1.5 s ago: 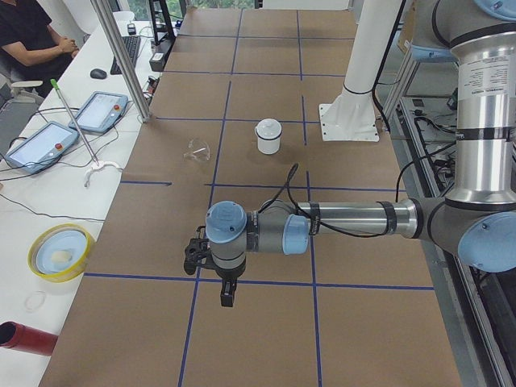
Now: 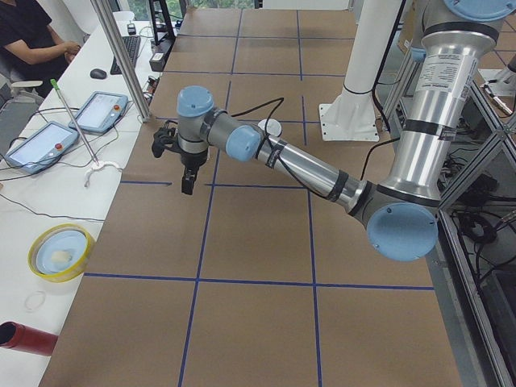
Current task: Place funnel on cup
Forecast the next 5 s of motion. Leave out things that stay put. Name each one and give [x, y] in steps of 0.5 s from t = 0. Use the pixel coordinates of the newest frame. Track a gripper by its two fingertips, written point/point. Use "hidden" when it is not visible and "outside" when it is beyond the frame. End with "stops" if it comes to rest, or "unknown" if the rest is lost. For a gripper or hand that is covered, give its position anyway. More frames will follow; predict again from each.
robot's left gripper: [189, 196]/[196, 174] [219, 150]/[223, 130] [238, 131]/[241, 113] [256, 131]/[257, 114] [263, 132]/[263, 117] [265, 131]/[265, 118] [269, 131]/[269, 119] [270, 130]/[270, 120] [271, 129]/[271, 122] [272, 125]/[272, 119] [267, 125]/[267, 119]

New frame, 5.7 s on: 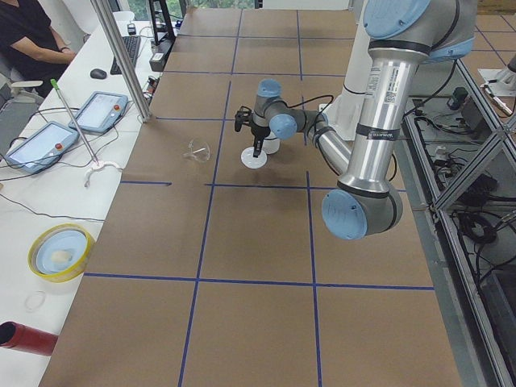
white round lid: [254, 158] [253, 164] [252, 169] stops
clear glass funnel: [198, 150] [198, 150] [198, 150] [198, 150] [198, 150] [198, 150] [198, 150] [198, 150] [198, 150] [201, 146] [216, 131]
robot's left gripper: [256, 158]/[257, 152] [253, 171]/[254, 165] [247, 172]/[250, 158] [224, 158]/[222, 141] [214, 146]/[203, 130] [208, 150]/[195, 135] [205, 149]/[193, 135] [198, 148]/[190, 136] [195, 149]/[189, 140] [191, 138]/[190, 137] [195, 118]/[194, 117]

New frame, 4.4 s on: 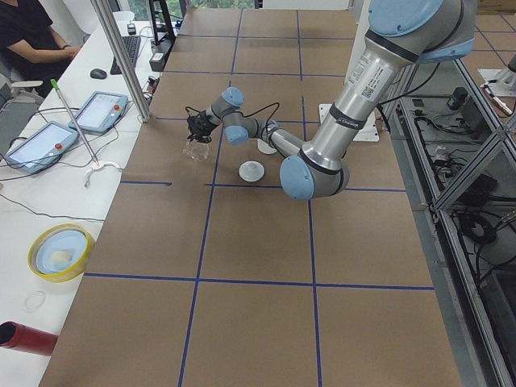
clear glass funnel: [198, 149] [213, 134] [228, 120] [249, 111] [269, 114] [273, 119] [269, 127] stops
robot's left gripper: [191, 142]/[190, 140] [192, 124]/[191, 122] [210, 105]/[209, 104] [247, 104]/[247, 103] [268, 112]/[267, 111] [270, 115]/[269, 114] [269, 122]/[266, 117] [270, 121]/[265, 111] [268, 111]/[263, 99] [242, 109]/[241, 96] [209, 139]/[215, 125]

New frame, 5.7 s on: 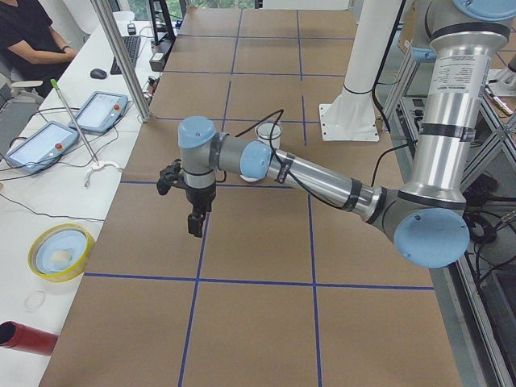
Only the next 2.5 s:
robot's left gripper: [198, 234]/[208, 211] [234, 276]/[239, 248] [234, 289]/[237, 259] stops

